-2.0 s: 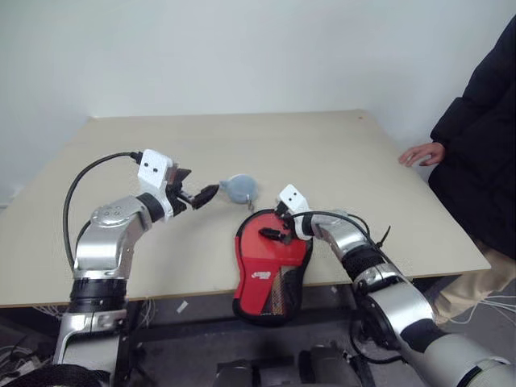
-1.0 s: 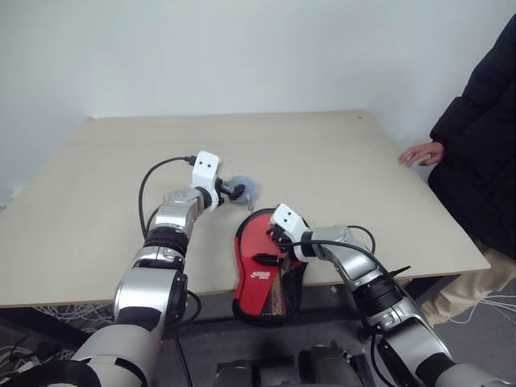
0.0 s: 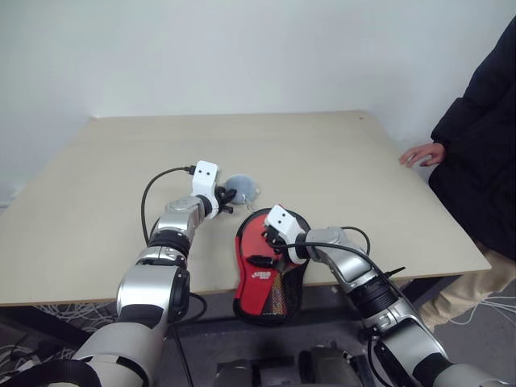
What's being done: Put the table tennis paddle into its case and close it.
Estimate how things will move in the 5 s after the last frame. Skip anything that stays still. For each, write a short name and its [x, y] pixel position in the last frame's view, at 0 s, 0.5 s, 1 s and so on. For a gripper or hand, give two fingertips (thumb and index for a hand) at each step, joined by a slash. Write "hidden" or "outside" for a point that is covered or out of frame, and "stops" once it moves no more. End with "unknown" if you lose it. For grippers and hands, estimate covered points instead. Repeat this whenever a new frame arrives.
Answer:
blue and white plush zipper charm: [240, 189] [258, 189] [264, 193] stops
left gripper: [228, 189]/[236, 191] [256, 168]/[264, 171] [266, 173]/[274, 177] [281, 168]/[289, 172] [259, 145]/[268, 151] [260, 187]/[269, 194] [264, 216]/[280, 231] [266, 224]/[287, 244] [266, 228]/[287, 248] [263, 228]/[285, 249] [260, 229]/[284, 250]
right gripper: [262, 234]/[247, 259] [259, 236]/[244, 263] [258, 239]/[244, 268] [257, 241]/[243, 270] [254, 243]/[241, 272] [287, 210]/[273, 234] [297, 179]/[281, 203] [280, 166]/[264, 189] [266, 164]/[252, 186] [261, 170]/[251, 190] [259, 177]/[254, 196]

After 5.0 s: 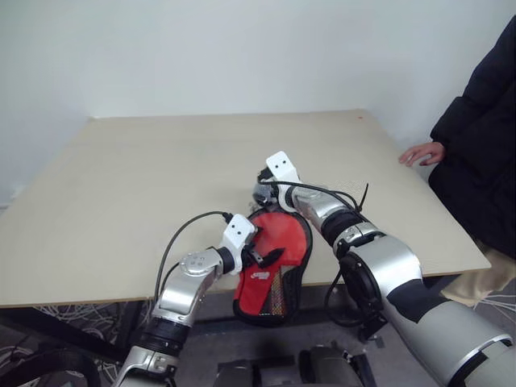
blue and white plush zipper charm: [265, 193] [264, 193] [263, 193] [266, 193] [271, 192] [276, 192] [288, 188] [302, 184] stops
left gripper: [260, 229]/[284, 250] [261, 229]/[283, 250] [261, 229]/[283, 250] [261, 229]/[283, 250] [262, 230]/[283, 250] [262, 230]/[283, 251] [263, 230]/[284, 250] [266, 230]/[287, 251] [273, 226]/[292, 246] [283, 222]/[298, 240] [289, 223]/[297, 232]
right gripper: [259, 177]/[254, 196] [260, 182]/[260, 201] [260, 185]/[265, 206] [261, 186]/[266, 204] [262, 187]/[267, 201] [264, 187]/[269, 199] [278, 184]/[283, 194] [293, 181]/[297, 192] [297, 180]/[300, 191] stops

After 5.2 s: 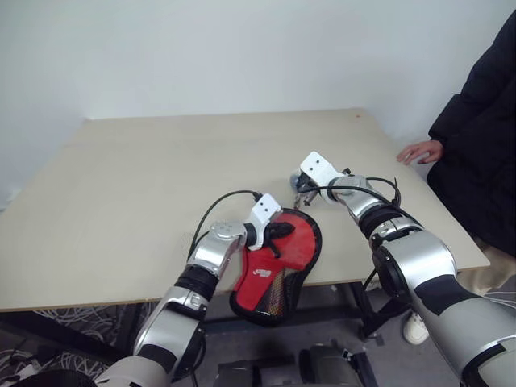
red and black paddle case: [277, 264] [277, 264] [277, 264] [279, 264] [282, 264] [291, 262] stops
blue and white plush zipper charm: [303, 183] [304, 182] [307, 183] [317, 187] [328, 189] [343, 189] [343, 190] [338, 195] [340, 202] [344, 202] [339, 197]
right gripper: [298, 179]/[301, 190] [299, 178]/[302, 189] [303, 179]/[306, 189] [314, 183]/[316, 193] [329, 185]/[331, 194] [351, 182]/[353, 191] [349, 185]/[352, 193] [338, 195]/[341, 206] [344, 210]/[347, 223] [360, 212]/[358, 227] [342, 166]/[331, 192]
human hand: [418, 162]/[405, 163] [418, 164]/[405, 164] [417, 163]/[404, 164] [420, 164]/[406, 164] [424, 165]/[411, 166] [435, 169]/[423, 170] stops

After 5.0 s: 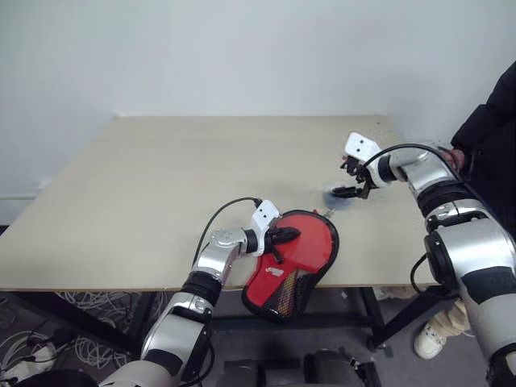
blue and white plush zipper charm: [339, 197] [337, 197] [335, 198] [334, 199] [335, 198] [342, 200] [350, 205] [357, 209] [364, 213] [362, 235] [361, 255]
right gripper: [342, 166]/[331, 192] [327, 177]/[320, 195] [324, 181]/[322, 196] [322, 187]/[324, 202] [323, 189]/[329, 203] [332, 191]/[338, 202] [346, 193]/[350, 204] [359, 197]/[357, 208] [373, 200]/[364, 213] [369, 220]/[362, 236] [368, 239]/[363, 259]

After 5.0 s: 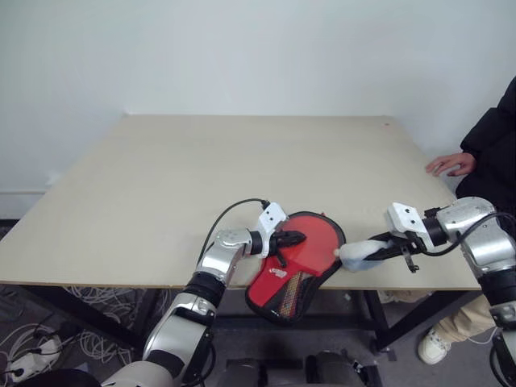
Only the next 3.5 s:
blue and white plush zipper charm: [361, 255] [350, 291] [331, 296] [327, 302] [320, 302] [320, 290] [322, 261] [323, 246]
left gripper: [303, 234]/[306, 238] [306, 235]/[310, 238] [306, 235]/[310, 238] [306, 235]/[310, 238] [306, 235]/[310, 239] [306, 235]/[310, 239] [301, 233]/[304, 236] [293, 230]/[297, 233]
right gripper: [368, 239]/[363, 259] [354, 275]/[357, 298] [332, 278]/[334, 301] [327, 282]/[332, 308] [323, 284]/[325, 308] [324, 272]/[324, 295] [324, 237]/[324, 262] [320, 213]/[324, 244]

